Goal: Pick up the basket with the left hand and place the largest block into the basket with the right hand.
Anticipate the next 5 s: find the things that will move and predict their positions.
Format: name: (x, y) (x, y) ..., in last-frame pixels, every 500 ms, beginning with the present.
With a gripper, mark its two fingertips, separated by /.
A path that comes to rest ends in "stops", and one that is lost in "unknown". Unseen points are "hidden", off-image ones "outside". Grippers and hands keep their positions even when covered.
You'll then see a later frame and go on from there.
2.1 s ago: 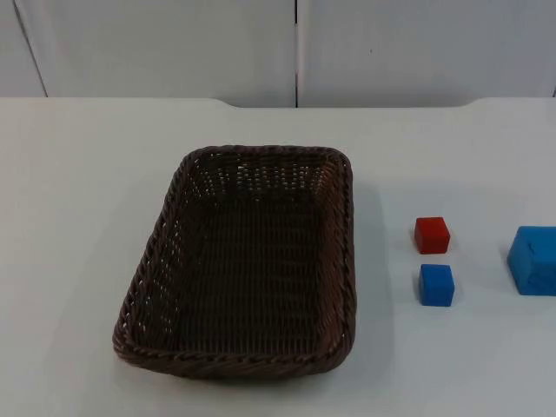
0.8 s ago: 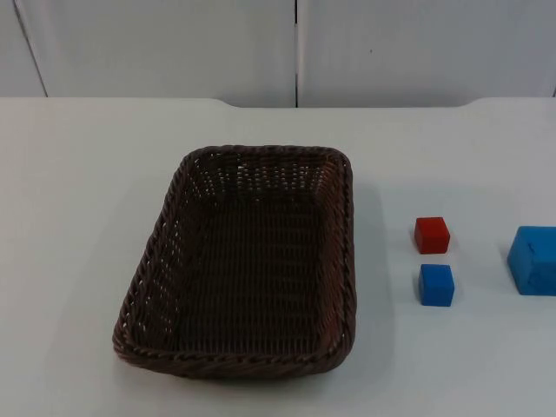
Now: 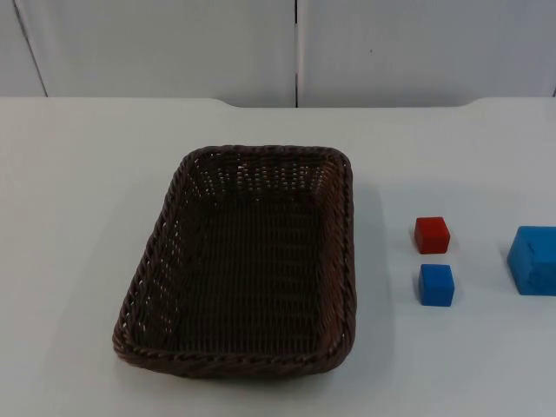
dark brown wicker basket: (242, 262) (242, 262) (242, 262) (242, 262) (242, 262) (242, 262) (243, 261) (244, 255) (241, 242) (238, 228) (232, 228)
robot's left gripper: outside outside (3, 31)/(97, 16) (58, 117)/(140, 107) (102, 218)/(176, 210) (132, 258)/(204, 250) (157, 262)/(186, 258) (181, 253)/(190, 251) (183, 188)/(194, 185) (168, 157)/(180, 152) (142, 241)/(155, 237)

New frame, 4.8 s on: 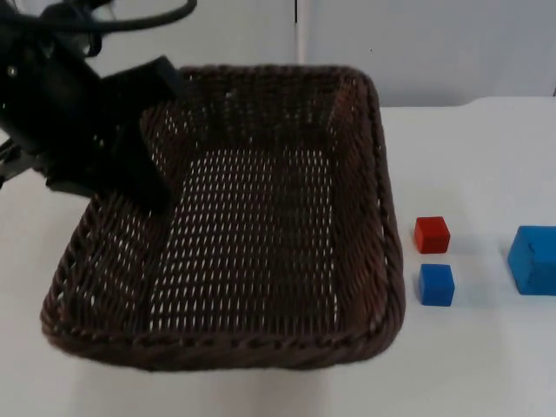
dark brown wicker basket: (236, 221) (227, 240) (221, 251) (221, 252) (221, 253) (222, 253) (222, 251) (222, 251) (222, 250) stops
large blue block: (540, 261) (540, 261) (540, 261) (540, 261) (540, 261) (540, 261) (540, 261) (540, 261) (540, 261) (541, 256) (542, 235)
robot's left gripper: (153, 216)/(165, 212) (138, 241)/(150, 236) (138, 242)/(150, 238) (139, 242)/(151, 238) (139, 242)/(151, 238) (139, 241)/(151, 238) (139, 240)/(151, 236) stops
robot's right gripper: outside outside outside outside outside outside outside (529, 176)/outside (511, 219)/outside (526, 219)/outside (544, 156)/outside

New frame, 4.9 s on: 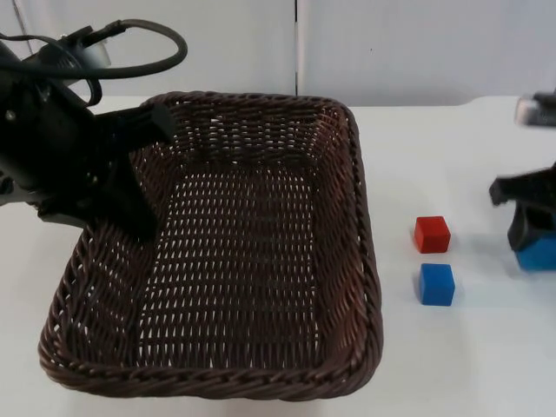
large blue block: (542, 235) hidden hidden (553, 106) (431, 97) (313, 115) (287, 137) (283, 149) (284, 182) (284, 195) (284, 194)
robot's right gripper: (531, 184)/outside outside outside outside (435, 32)/(477, 25) (260, 39)/(304, 26) (286, 56)/(314, 20) (264, 105)/(294, 73) (250, 124)/(287, 90) (274, 53)/(316, 17) outside

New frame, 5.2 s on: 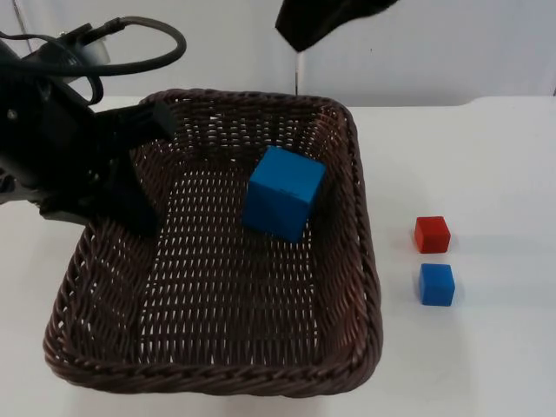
dark brown wicker basket: (225, 244) (225, 245) (227, 228) (235, 258) (237, 268) (238, 274) stops
large blue block: (284, 194) (285, 194) (285, 181) (294, 222) (293, 233) (293, 241) stops
robot's left gripper: (143, 233)/(154, 229) (143, 232)/(155, 228) (147, 221)/(158, 217) (165, 248)/(175, 245) (170, 266)/(180, 264) (170, 269)/(180, 266) (170, 268)/(180, 266) (148, 273)/(217, 252) (142, 184)/(218, 158) (121, 110)/(205, 86) (44, 123)/(136, 126)

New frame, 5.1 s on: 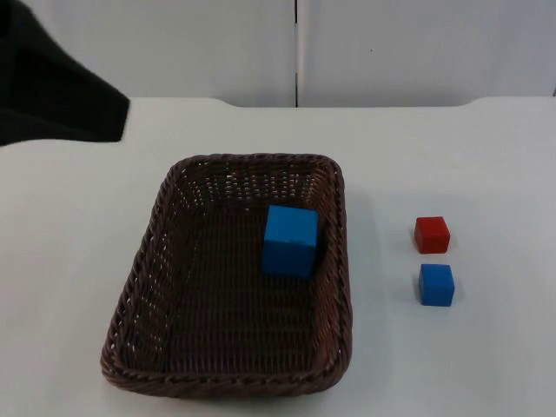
robot's left gripper: (9, 107)/(104, 121) outside outside outside outside outside outside outside outside outside outside

